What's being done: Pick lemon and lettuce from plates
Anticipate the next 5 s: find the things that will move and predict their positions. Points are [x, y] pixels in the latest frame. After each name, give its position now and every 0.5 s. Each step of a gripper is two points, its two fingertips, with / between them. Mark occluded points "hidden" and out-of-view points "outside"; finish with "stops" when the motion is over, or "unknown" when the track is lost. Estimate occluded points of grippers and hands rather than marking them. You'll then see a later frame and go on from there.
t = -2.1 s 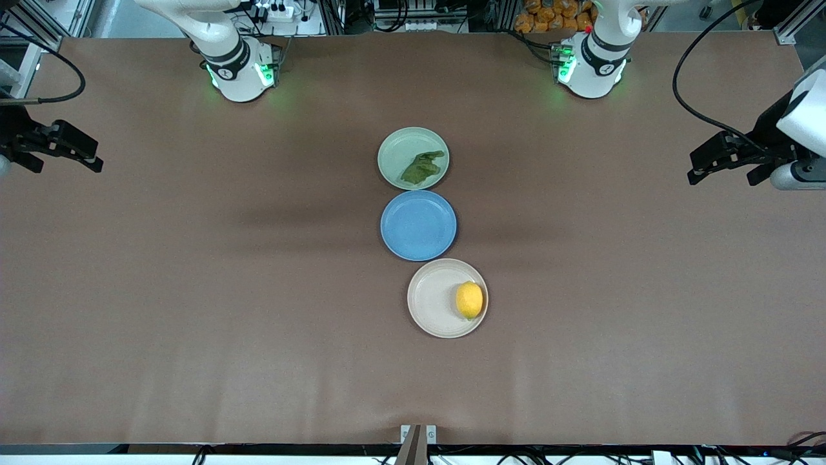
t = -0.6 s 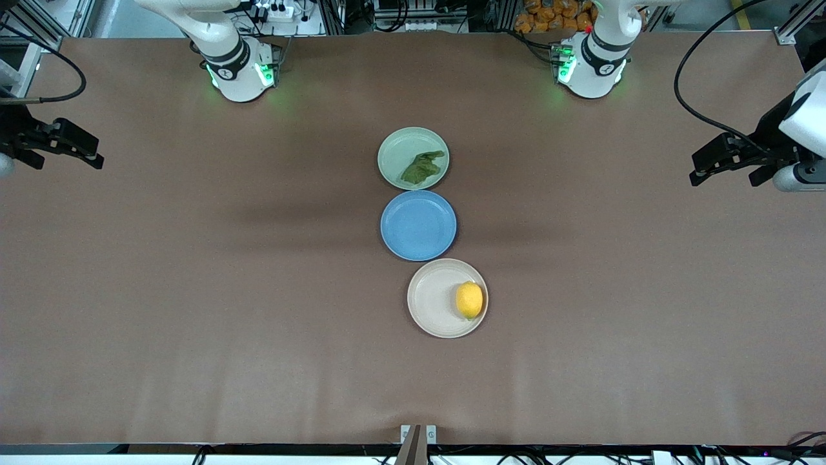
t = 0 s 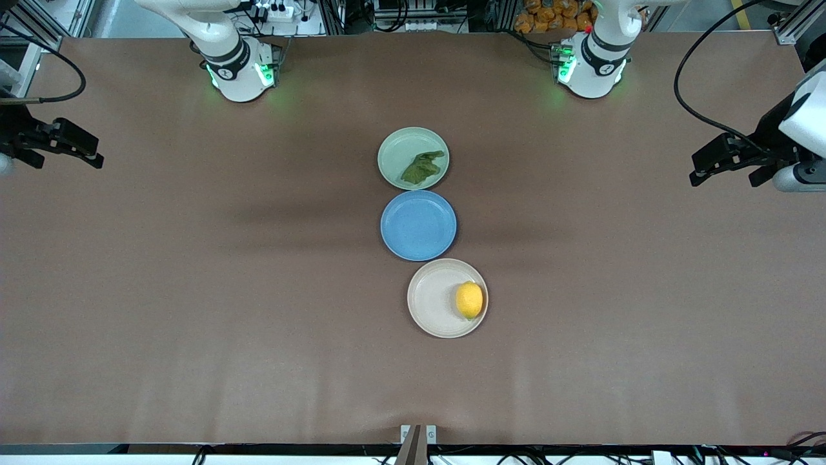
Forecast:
robot's left gripper: [694, 182]/[748, 182] [692, 185]/[746, 185] [689, 186]/[743, 186] [686, 191]/[740, 191] [608, 223]/[657, 226] [519, 253]/[563, 256] [476, 271]/[515, 274] [463, 291]/[500, 295] [451, 306]/[487, 308] [451, 309]/[486, 311] [446, 307]/[480, 308]
robot's right gripper: [45, 163]/[99, 163] [45, 163]/[100, 163] [61, 164]/[115, 163] [125, 173]/[177, 169] [198, 179]/[246, 177] [276, 167]/[320, 170] [351, 165]/[389, 173] [381, 162]/[414, 174] [397, 159]/[426, 172] [405, 158]/[432, 172] [409, 158]/[435, 172]

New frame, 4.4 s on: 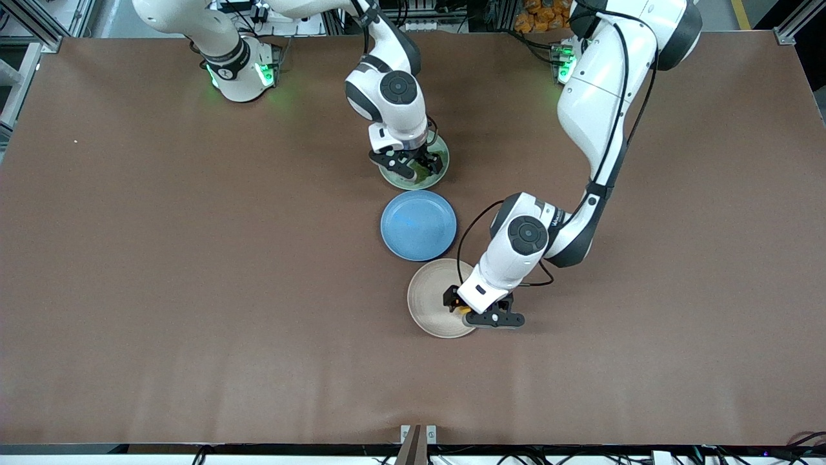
yellow lemon: [470, 300] [468, 300] [466, 300] [464, 300] [464, 301] [466, 302] [498, 301] [556, 296] [598, 286] [616, 274] [613, 274]
green lettuce leaf: [422, 167] [422, 167] [422, 167] [418, 170] [410, 178] [379, 207] [321, 234] [261, 255] [209, 266] [174, 270] [173, 277]
robot's left gripper: [451, 309]/[486, 311] [447, 308]/[482, 309] [444, 308]/[478, 309] [441, 308]/[474, 309] [447, 310]/[469, 311] [450, 313]/[472, 313] [480, 315]/[504, 314] [540, 311]/[566, 312] [591, 295]/[615, 297] [599, 282]/[622, 284] [594, 279]/[617, 281]
robot's right gripper: [403, 158]/[430, 172] [408, 159]/[435, 172] [415, 161]/[433, 171] [426, 167]/[428, 168] [417, 168]/[419, 169] [379, 200]/[381, 201] [328, 231]/[329, 232] [256, 247]/[258, 247] [219, 255]/[220, 256] [174, 259]/[175, 259] [157, 271]/[159, 271]

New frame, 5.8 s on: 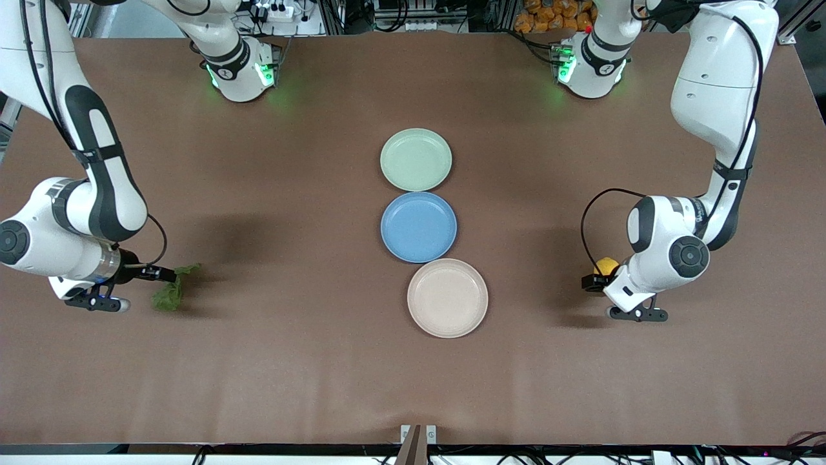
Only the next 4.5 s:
robot's left gripper: [588, 288]/[621, 290] [595, 291]/[630, 294] [612, 282]/[650, 284] [639, 269]/[680, 269] [662, 246]/[707, 246] [680, 228]/[728, 230] [693, 200]/[744, 202] [704, 192]/[759, 194] stops
robot's right gripper: [148, 275]/[171, 278] [142, 271]/[176, 274] [126, 249]/[163, 251] [91, 229]/[133, 231] [53, 204]/[101, 205] [35, 187]/[88, 186] [25, 171]/[81, 170] stops

